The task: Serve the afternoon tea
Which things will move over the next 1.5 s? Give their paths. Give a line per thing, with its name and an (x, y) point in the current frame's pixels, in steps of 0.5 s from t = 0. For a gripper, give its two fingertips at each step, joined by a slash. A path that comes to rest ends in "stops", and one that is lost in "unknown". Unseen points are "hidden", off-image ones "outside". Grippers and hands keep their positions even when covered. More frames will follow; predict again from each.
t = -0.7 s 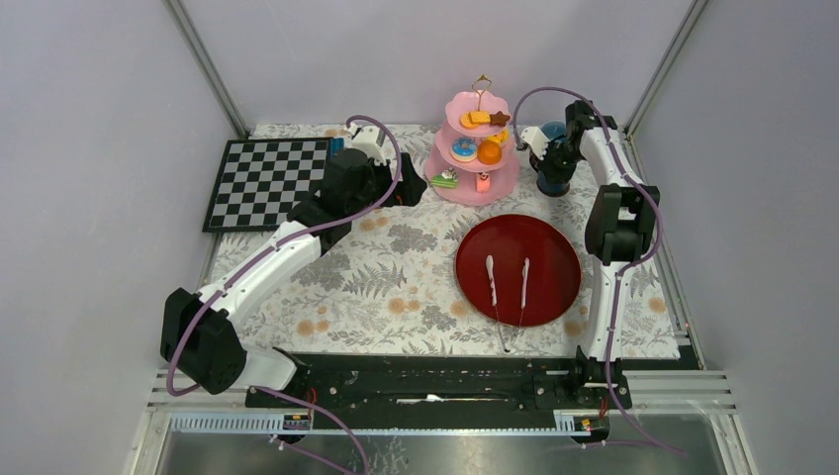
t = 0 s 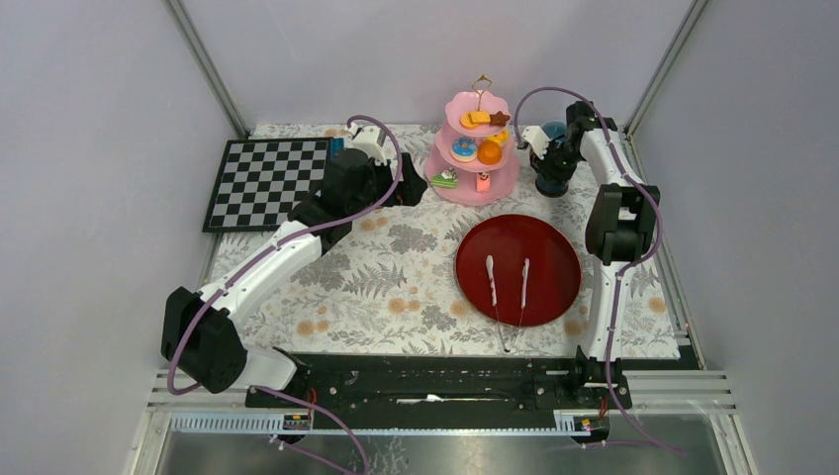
robot's left gripper: (391, 181)/(426, 183) (392, 181)/(426, 183) (380, 172)/(416, 173) (355, 169)/(392, 167)
robot's right gripper: (546, 186)/(550, 178) (549, 178)/(565, 151) (519, 219)/(555, 203) (566, 232)/(607, 232)

